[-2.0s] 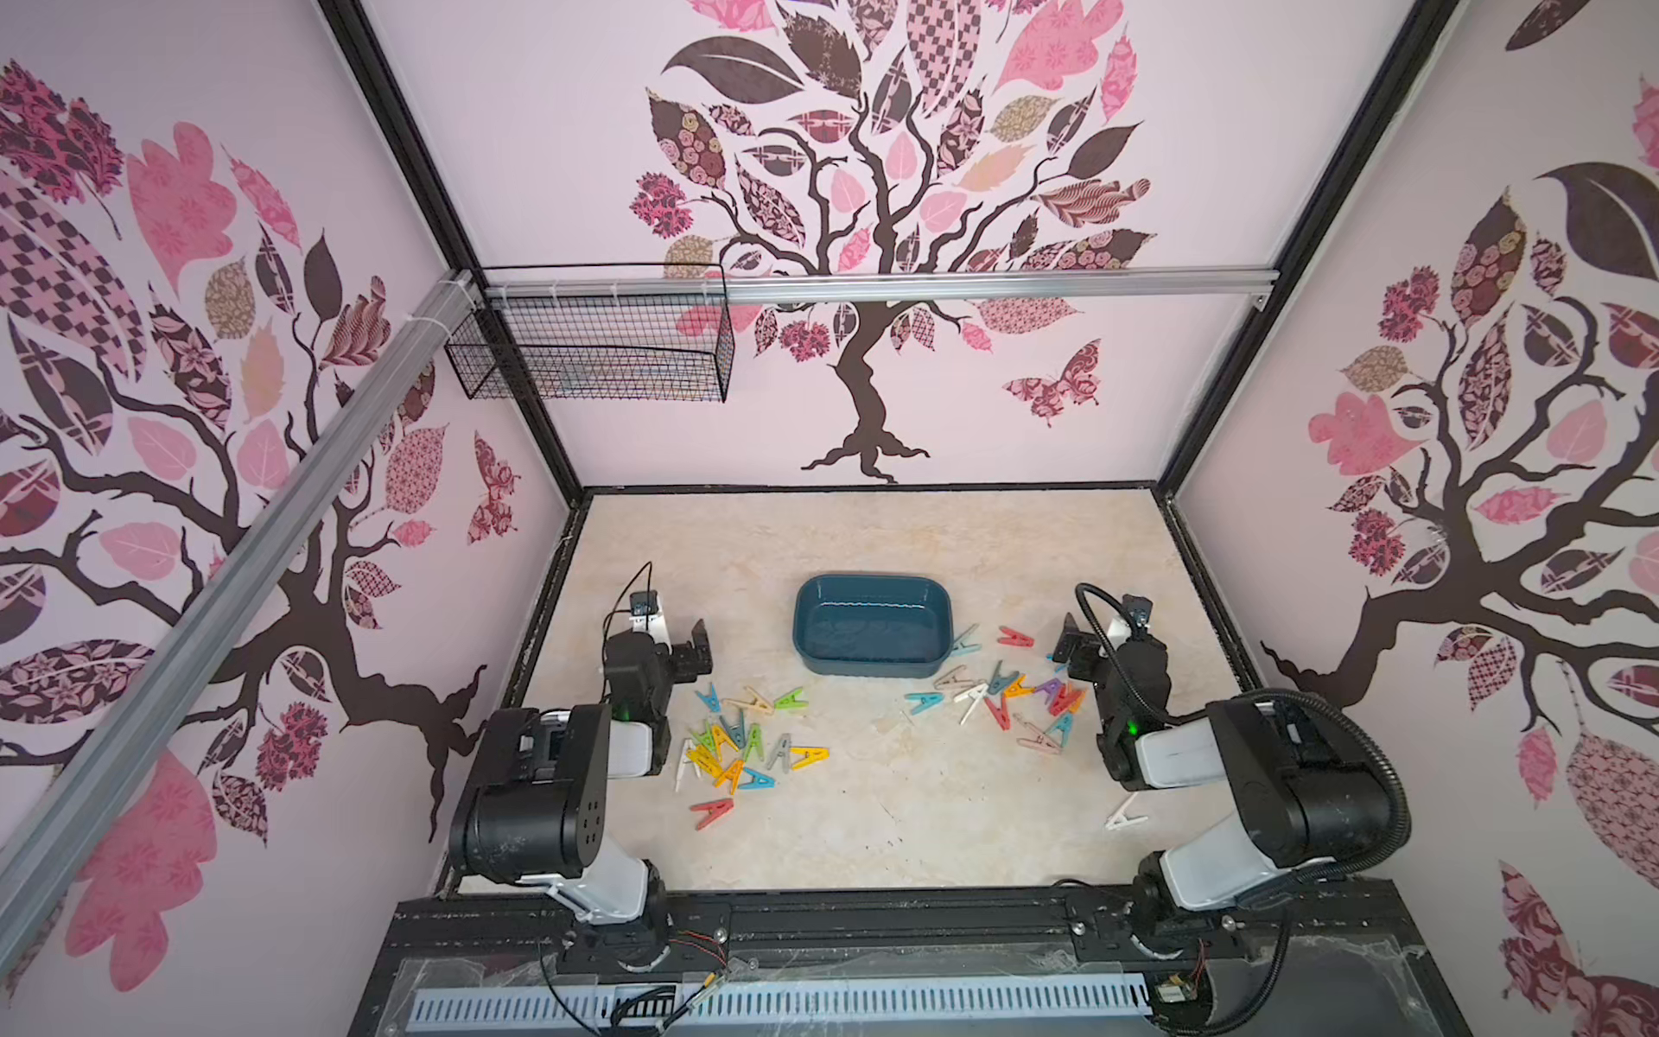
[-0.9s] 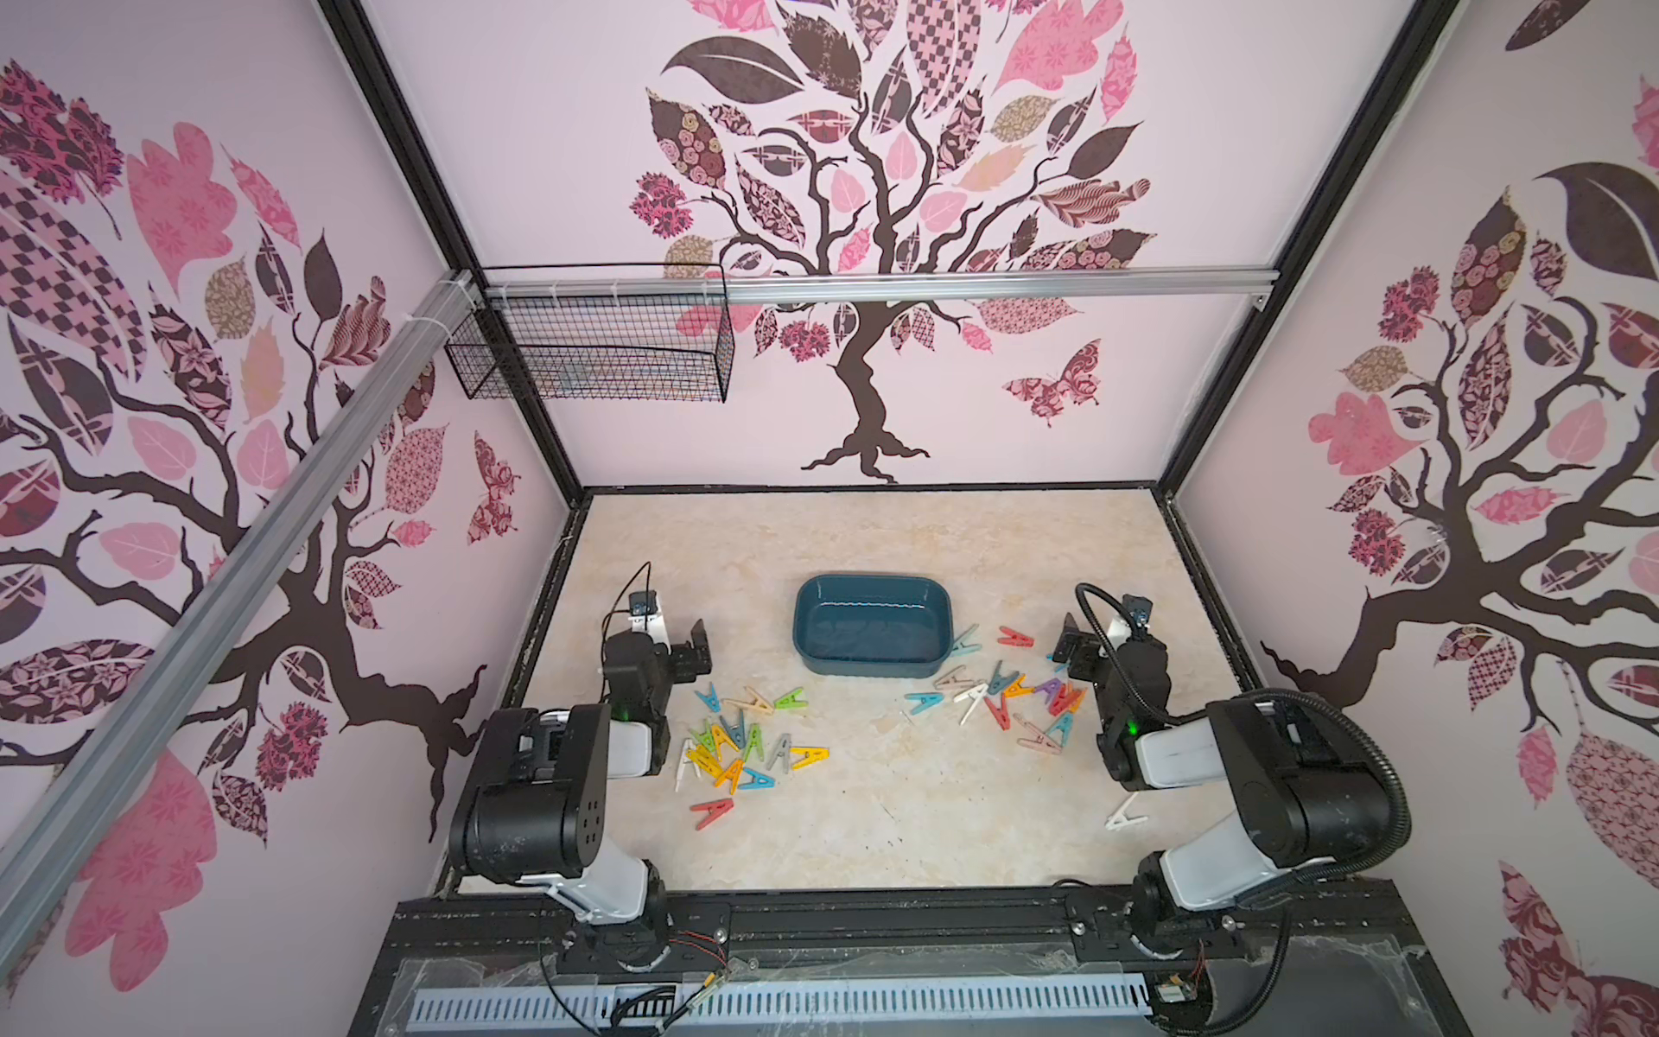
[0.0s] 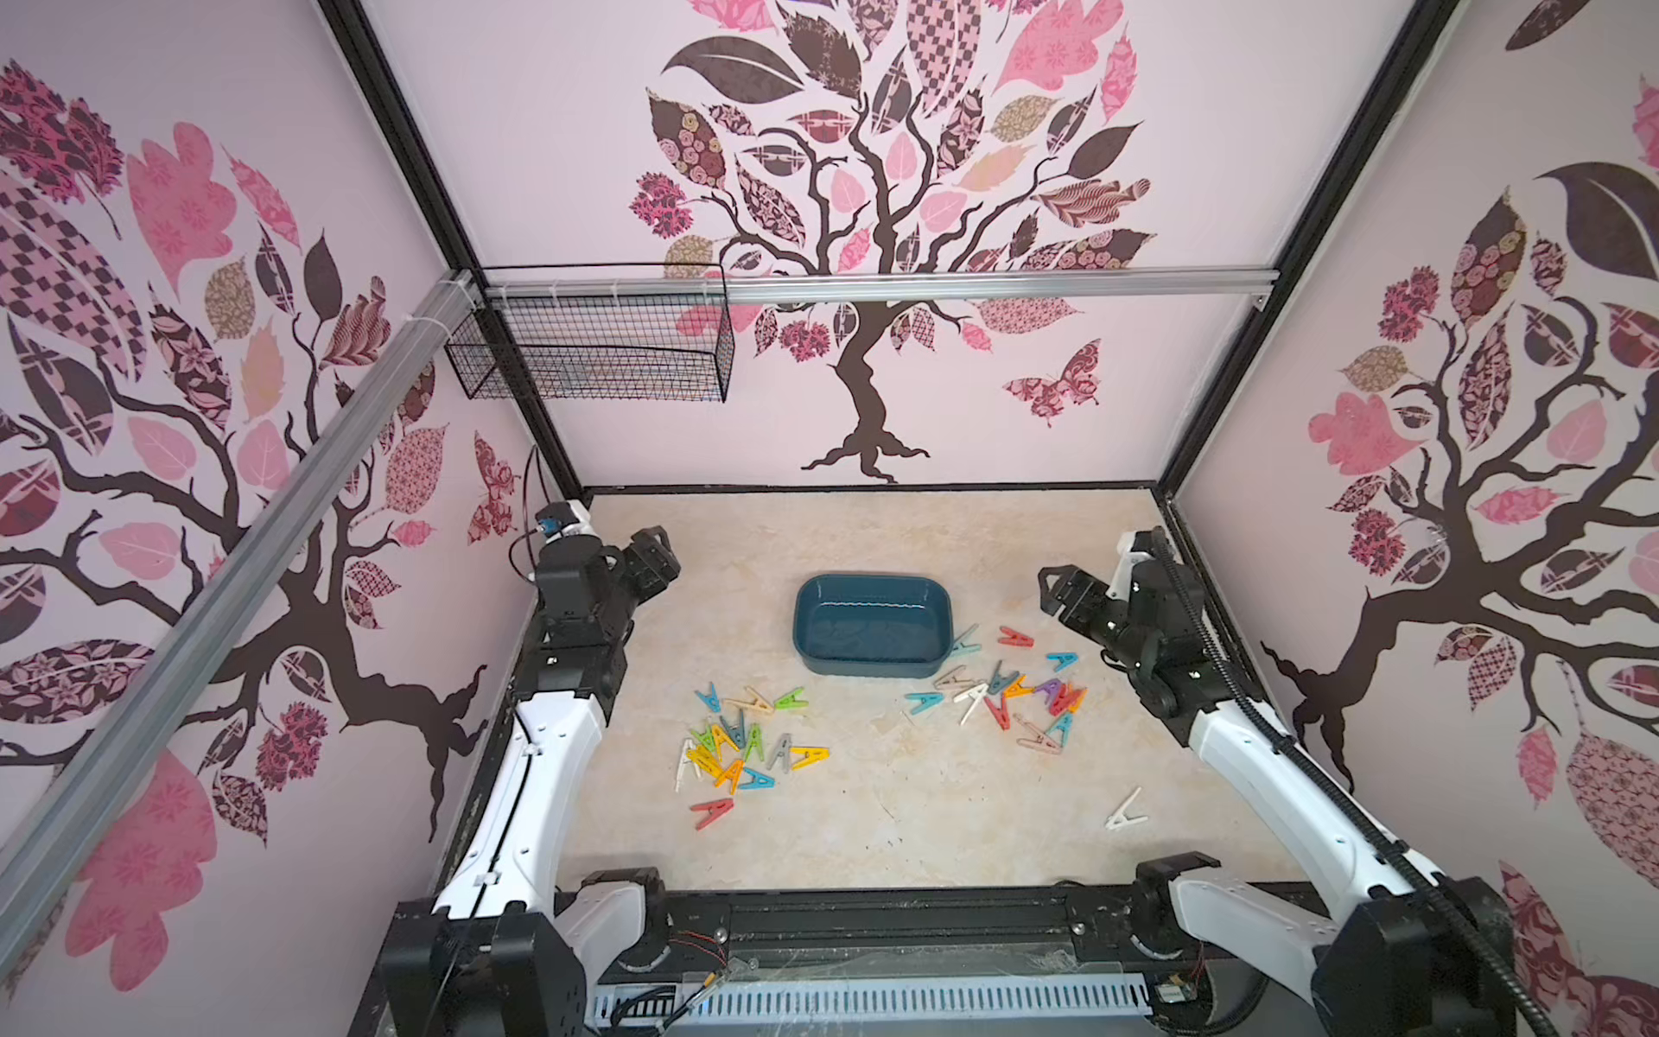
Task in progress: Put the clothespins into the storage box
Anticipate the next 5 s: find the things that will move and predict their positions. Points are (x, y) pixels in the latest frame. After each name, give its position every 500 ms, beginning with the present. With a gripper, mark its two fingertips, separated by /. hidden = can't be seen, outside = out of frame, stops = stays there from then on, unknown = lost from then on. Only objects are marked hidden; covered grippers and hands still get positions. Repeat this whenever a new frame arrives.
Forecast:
teal clothespin: (1001, 679) (1001, 679) (1001, 679) (1001, 679) (978, 670) (921, 644) (888, 649) stops
orange clothespin: (1019, 690) (1019, 690) (1019, 690) (1019, 690) (1019, 690) (1019, 690) hidden hidden (1019, 690) (993, 680) (923, 642)
robot's left gripper: (620, 557)/(664, 530) (786, 648)/(831, 649) (841, 695)/(890, 707) (839, 690)/(890, 704) (782, 665)/(831, 663) (774, 678)/(812, 661) (842, 704)/(887, 724) (888, 734)/(925, 764) (892, 736)/(929, 767) (848, 676)/(889, 692) (770, 669)/(807, 659)
robot's right gripper: (1049, 571)/(1090, 591) (1022, 687)/(1047, 695) (1008, 666)/(1027, 672) (992, 657)/(1005, 660) (985, 655)/(988, 656) (907, 606)/(910, 607) (957, 645)/(976, 646) (1009, 673)/(1026, 675) (1009, 669)/(1023, 670) (1001, 654)/(1004, 654) (910, 598)/(914, 598)

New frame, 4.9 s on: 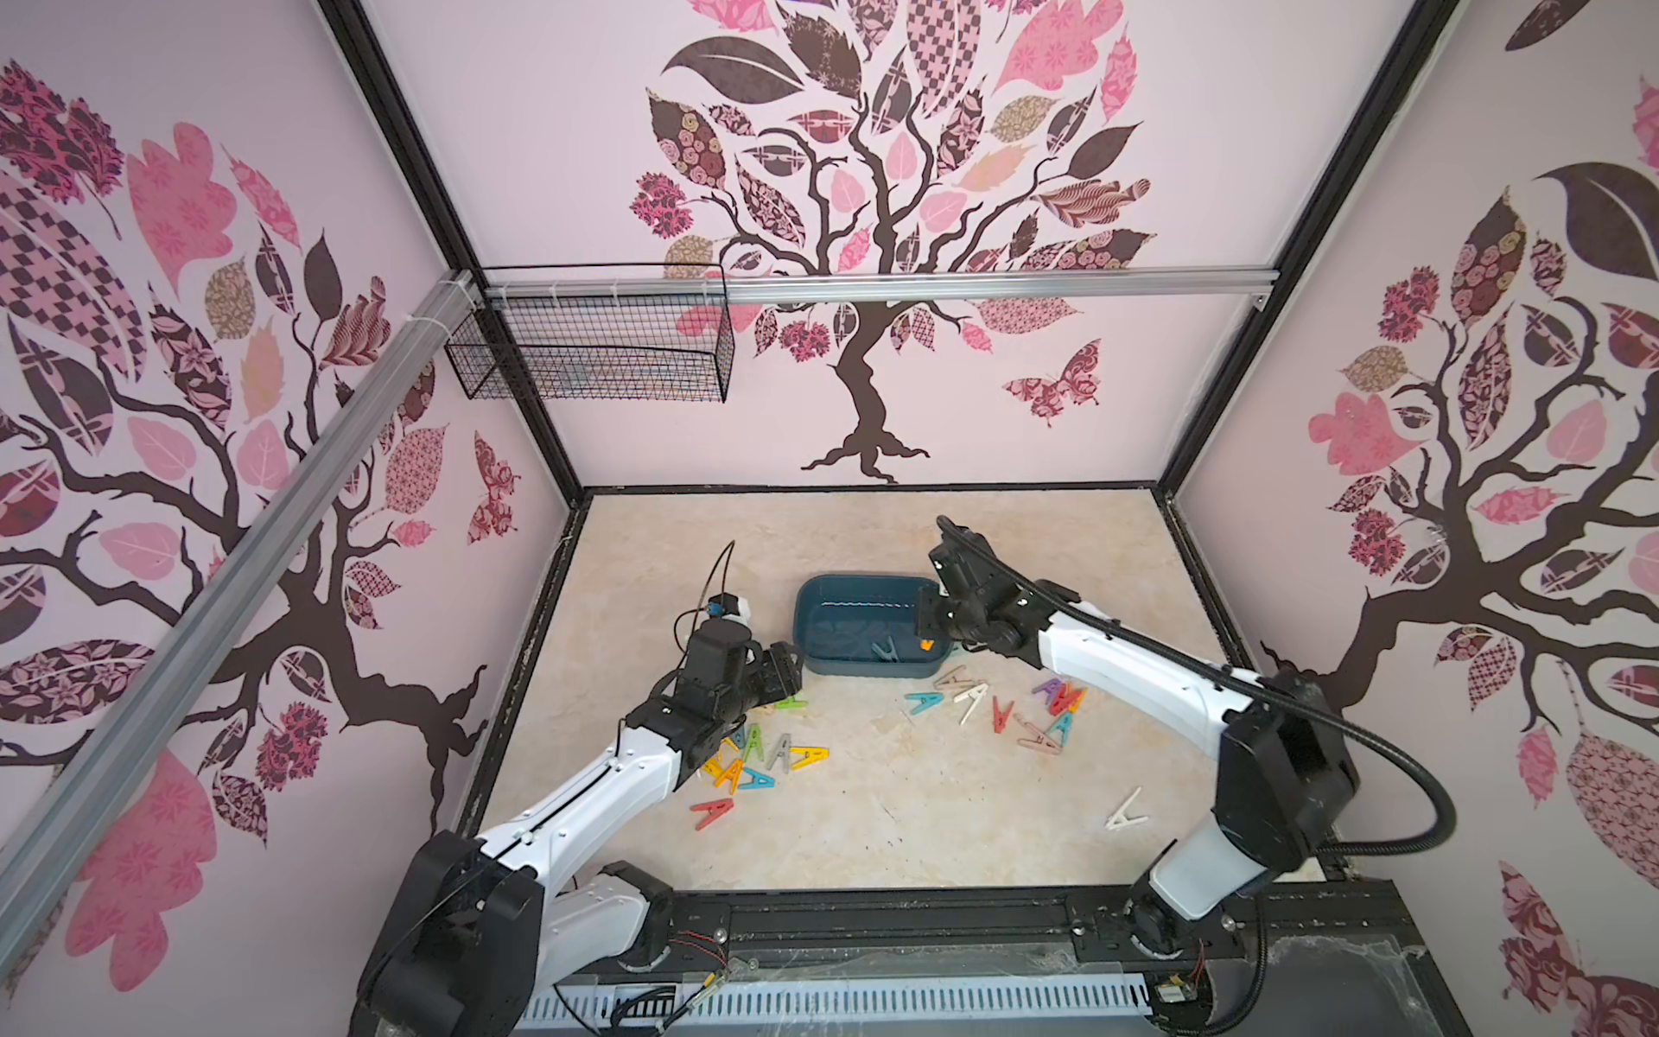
red clothespin: (1001, 710) (1001, 710) (1001, 710) (1002, 714) (1003, 718) (948, 661) (892, 618) stops
robot's left gripper: (766, 664)/(802, 653) (797, 680)/(836, 680) (898, 725)/(933, 758) (910, 736)/(944, 771) (908, 730)/(942, 764) (813, 628)/(854, 634) (754, 639)/(789, 626) (785, 643)/(824, 641) (861, 689)/(901, 708) (870, 721)/(904, 740) (868, 708)/(903, 727)
robot's right gripper: (923, 607)/(926, 607) (910, 594)/(929, 593) (1006, 684)/(1024, 686) (1000, 692)/(1013, 694) (1004, 697)/(1011, 698) (965, 634)/(968, 634) (898, 592)/(903, 593) (929, 622)/(946, 622) (974, 705)/(992, 709) (961, 705)/(976, 709) (977, 702)/(981, 703)

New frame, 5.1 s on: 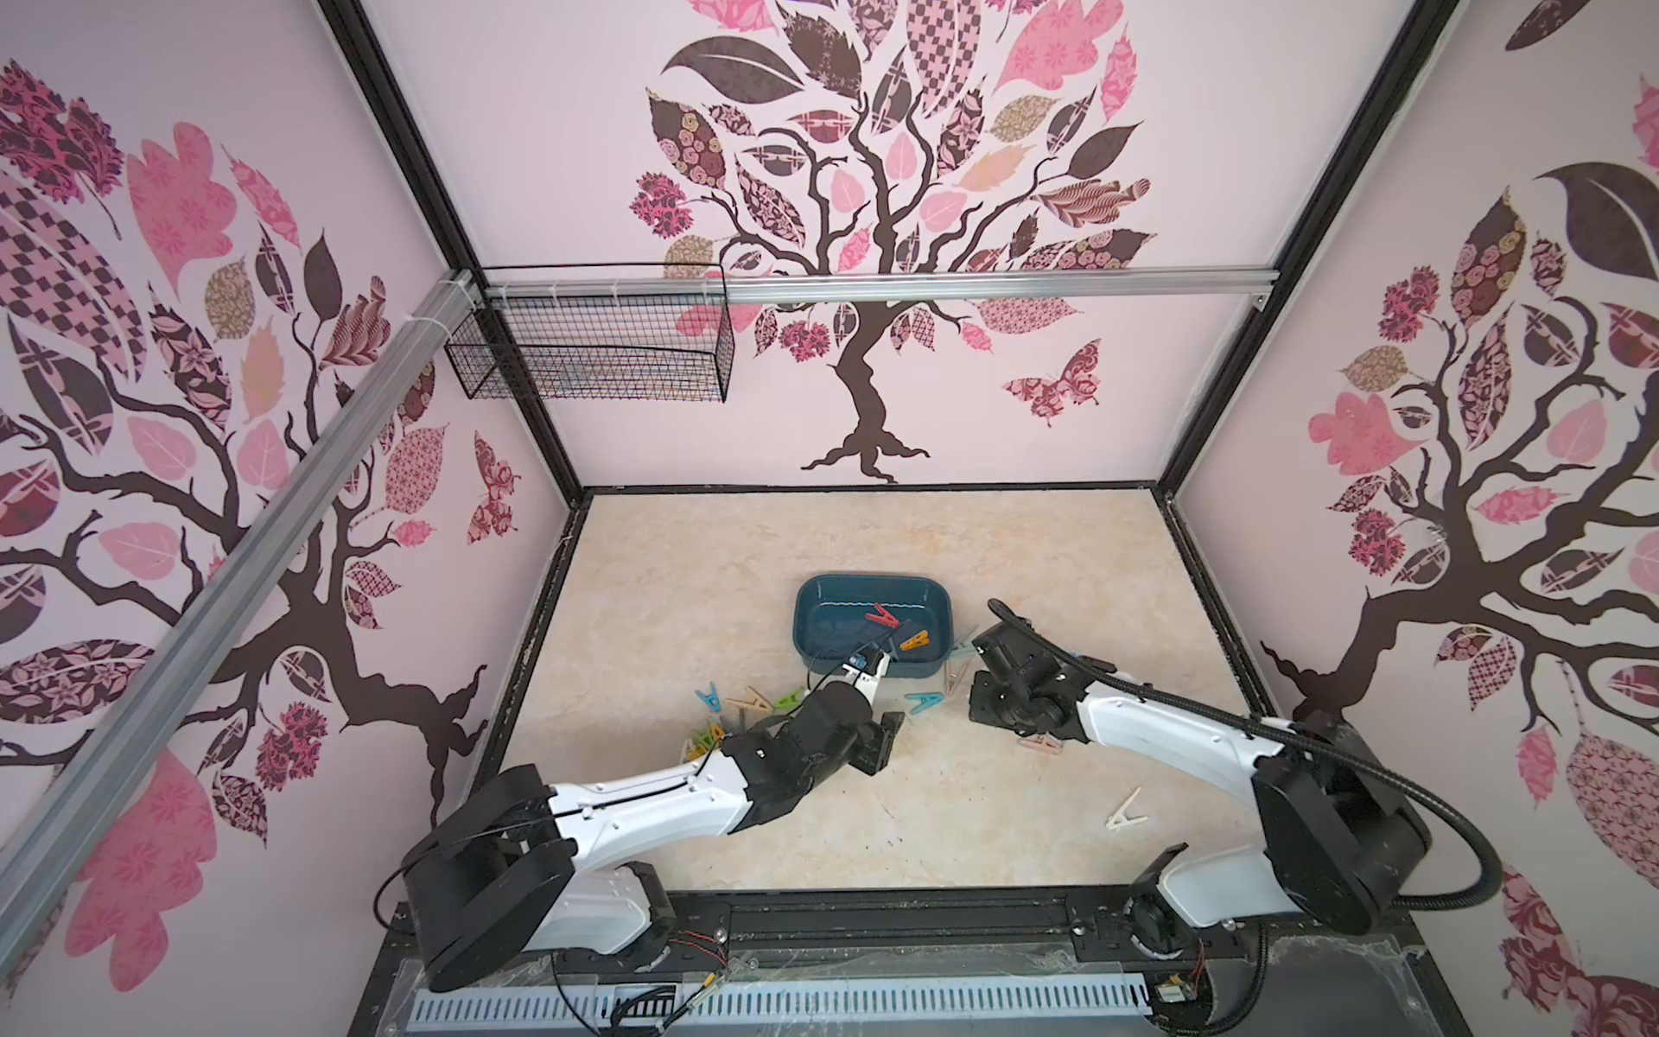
white clothespin: (970, 697) (928, 626) (915, 612) stops
light blue clothespin: (923, 700) (923, 700) (923, 700) (923, 700) hidden hidden hidden hidden hidden hidden (848, 635)
robot's left gripper: (867, 701)/(902, 719) (814, 664)/(852, 672) (828, 686)/(862, 698) (891, 720)/(911, 738) (917, 717)/(931, 731) (911, 702)/(928, 718) (912, 703)/(927, 717) (924, 712)/(924, 713) (878, 627)/(879, 627) (835, 606)/(844, 607) (859, 614)/(879, 620)
robot's right gripper: (981, 699)/(984, 699) (938, 631)/(942, 631) (927, 593)/(942, 594) (981, 653)/(1004, 655) (989, 666)/(1039, 669) (986, 666)/(1038, 670) (977, 676)/(1023, 678) (976, 707)/(1022, 707) (953, 703)/(996, 697) (909, 646)/(952, 641) (971, 658)/(991, 662)

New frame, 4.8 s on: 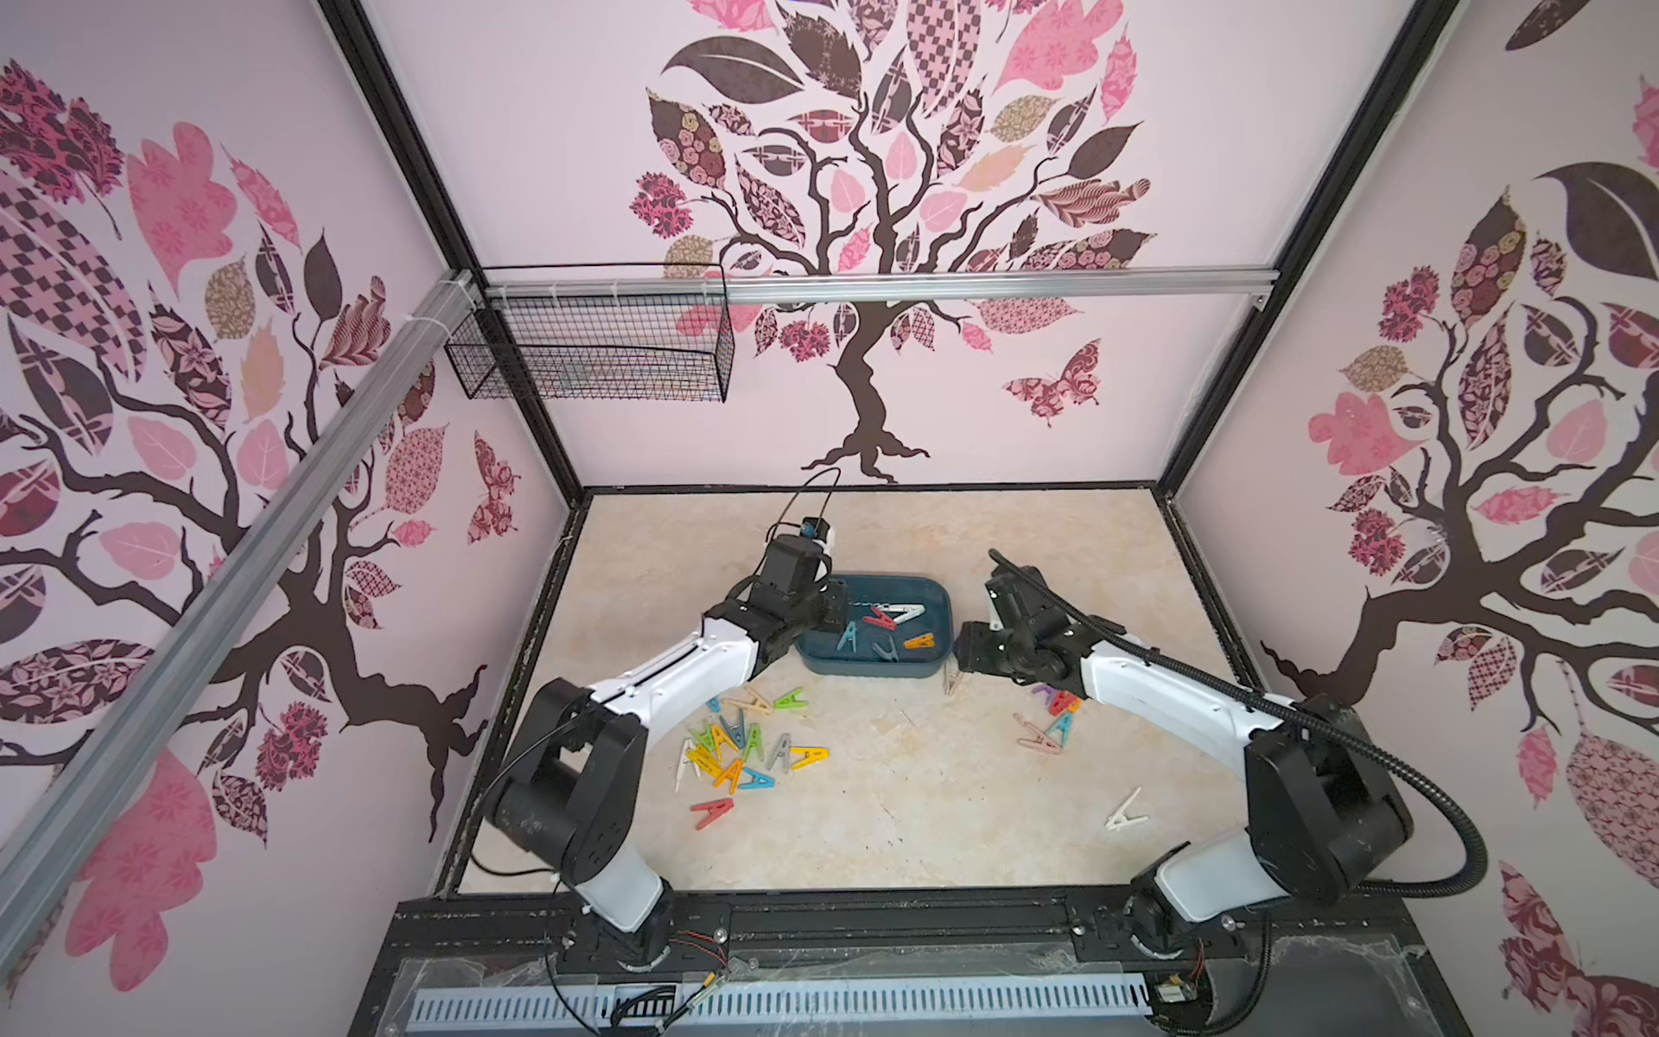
pale pink clothespin: (951, 677) (951, 677) (951, 677) (953, 675) (957, 674) (959, 674) (961, 676) hidden (931, 622) (906, 624) (900, 625)
robot's left gripper: (831, 591)/(849, 594) (884, 714)/(908, 732) (888, 712)/(918, 736) (890, 710)/(920, 735) (884, 708)/(914, 732) (892, 704)/(922, 729) (891, 702)/(921, 726) (883, 694)/(913, 716) (853, 680)/(887, 693) (845, 690)/(879, 703) (887, 718)/(923, 754)
robot's right gripper: (953, 643)/(983, 646) (965, 654)/(982, 658) (958, 652)/(970, 656) (958, 653)/(967, 655) (971, 685)/(980, 688) (966, 666)/(985, 667) (963, 677)/(979, 676) (971, 688)/(974, 688) (953, 649)/(956, 649) (925, 608)/(945, 611) (971, 620)/(993, 627)

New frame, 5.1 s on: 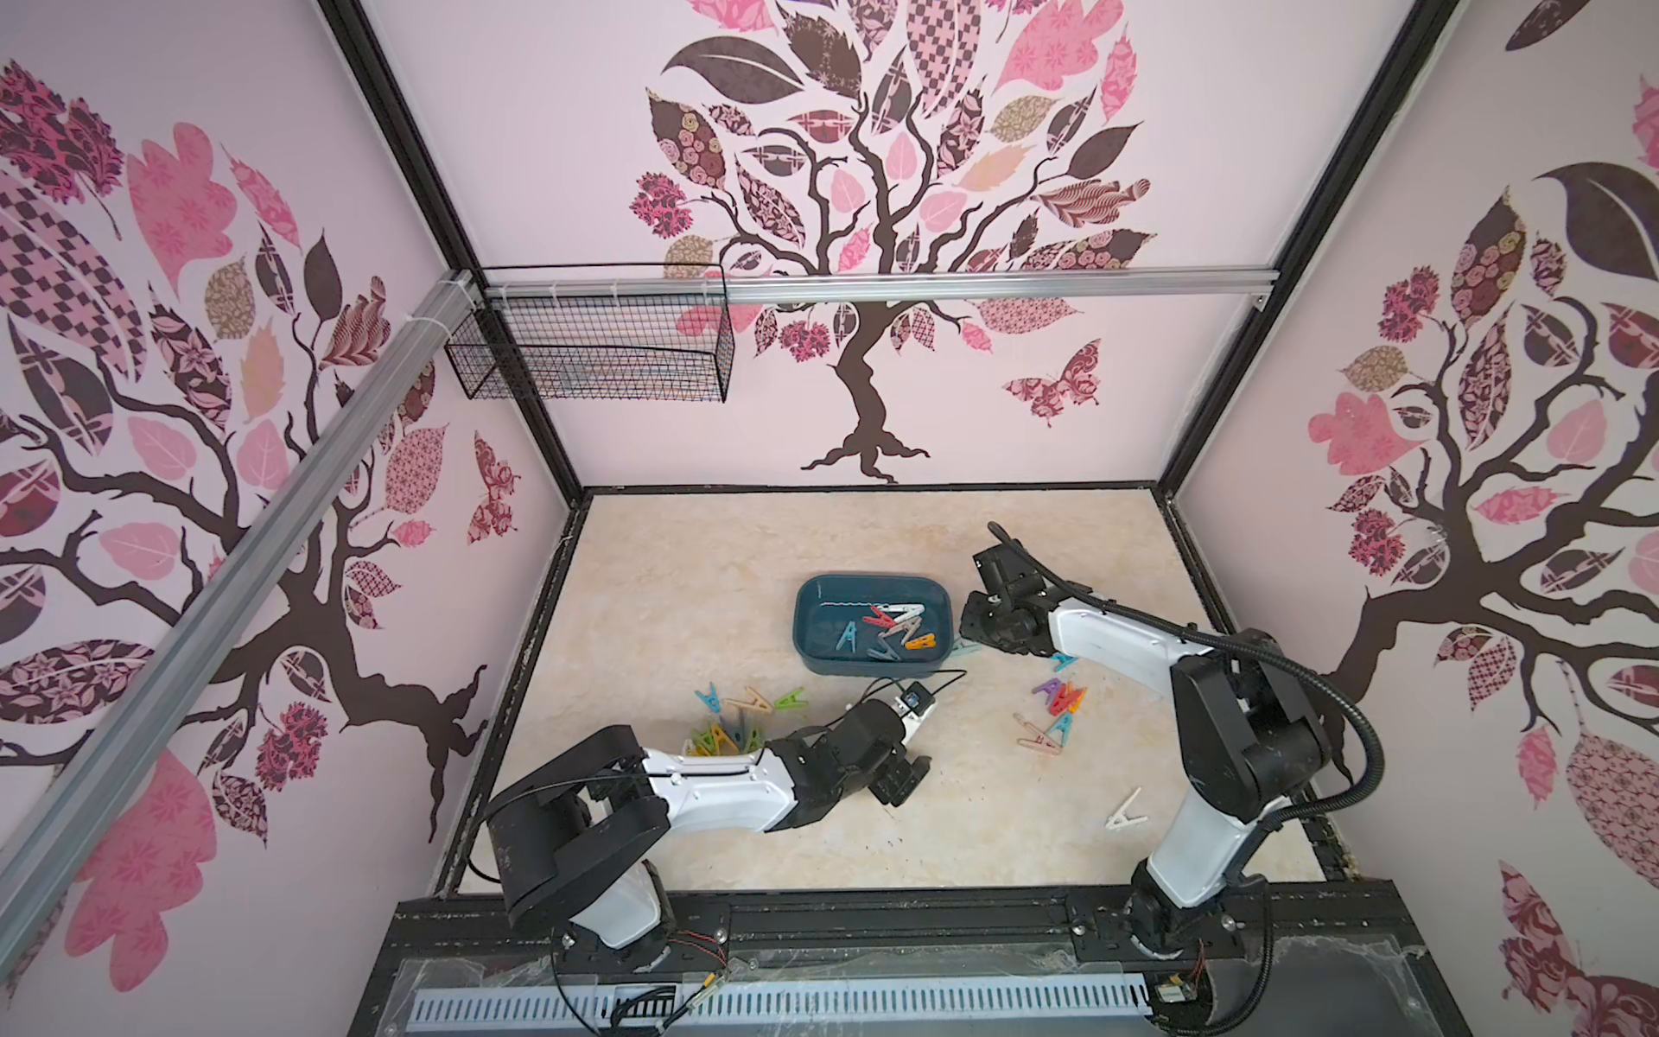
pale teal clothespin: (964, 640) (964, 642) (973, 648) (937, 632) (882, 628) hidden (866, 635) stops
salmon clothespin: (1037, 739) (1037, 739) (1037, 739) (1037, 739) (1037, 739) (1037, 739) (1037, 739) (1037, 739) (1011, 731) (947, 671) (906, 638)
robot's left gripper: (891, 722)/(927, 760) (898, 725)/(932, 764) (896, 713)/(932, 751) (777, 632)/(823, 635) (746, 646)/(790, 636) (816, 648)/(862, 661) (900, 702)/(939, 736) (914, 711)/(951, 747) (913, 709)/(951, 745) (816, 653)/(861, 664) (796, 661)/(840, 664)
robot's right gripper: (969, 616)/(989, 622) (962, 614)/(976, 619) (972, 620)/(974, 621) (950, 583)/(953, 584) (865, 590)/(877, 592) (949, 583)/(968, 587) (1017, 678)/(1043, 685) (1013, 719)/(1041, 723) (1010, 721)/(1013, 722) (954, 633)/(957, 633) (921, 585)/(940, 586)

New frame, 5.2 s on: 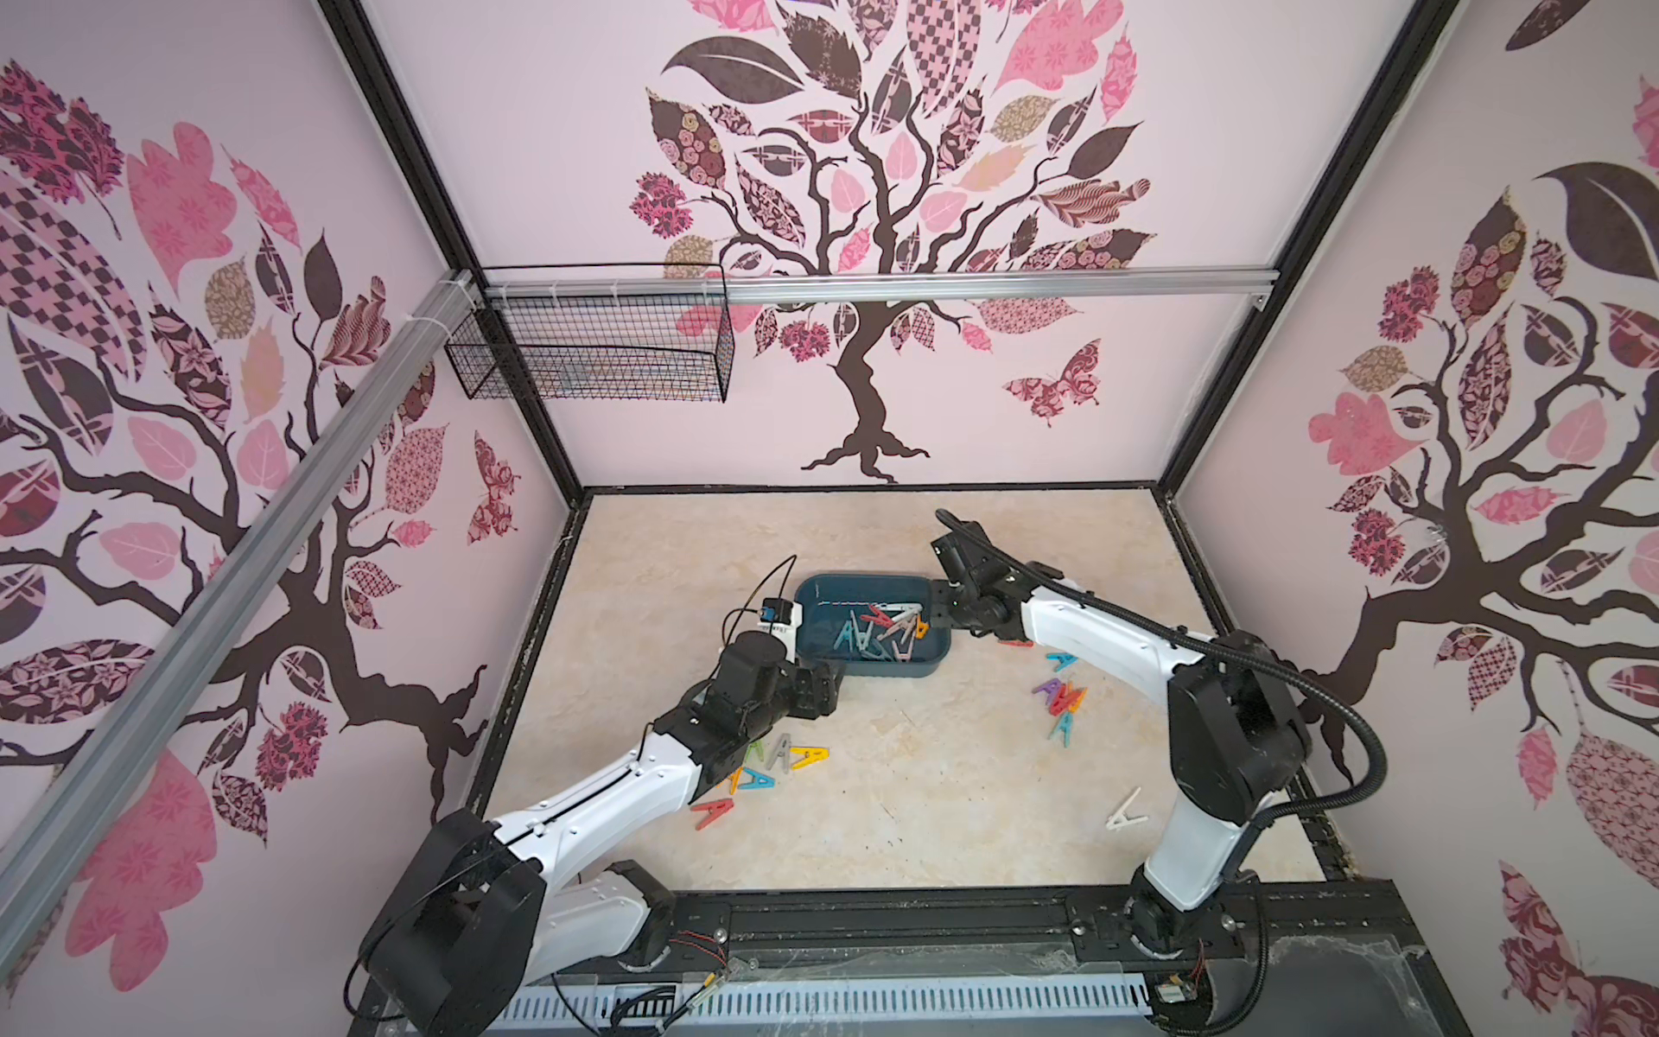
teal clothespin: (1060, 728) (1060, 728) hidden hidden (1050, 734) hidden hidden (912, 638) stops
purple clothespin: (1047, 690) hidden hidden hidden hidden hidden hidden (1047, 684) (1047, 684) hidden (988, 684)
red clothespin: (1063, 700) hidden hidden hidden hidden (1055, 697) (1055, 697) (1055, 697) (1054, 697) (1045, 700) (1008, 710)
robot's left gripper: (801, 663)/(845, 667) (895, 709)/(932, 745) (925, 735)/(958, 777) (927, 735)/(960, 777) (927, 735)/(960, 777) (871, 680)/(913, 707) (786, 670)/(832, 675) (825, 679)/(870, 695) (922, 718)/(958, 753) stops
robot's right gripper: (938, 597)/(959, 598) (1031, 685)/(1057, 690) (1049, 722)/(1067, 727) (1045, 715)/(1069, 721) (1044, 708)/(1059, 712) (1001, 691)/(1012, 692) (922, 613)/(937, 614) (998, 614)/(1021, 620) (1065, 668)/(1088, 678) (1016, 676)/(1031, 680) (1019, 678)/(1037, 683)

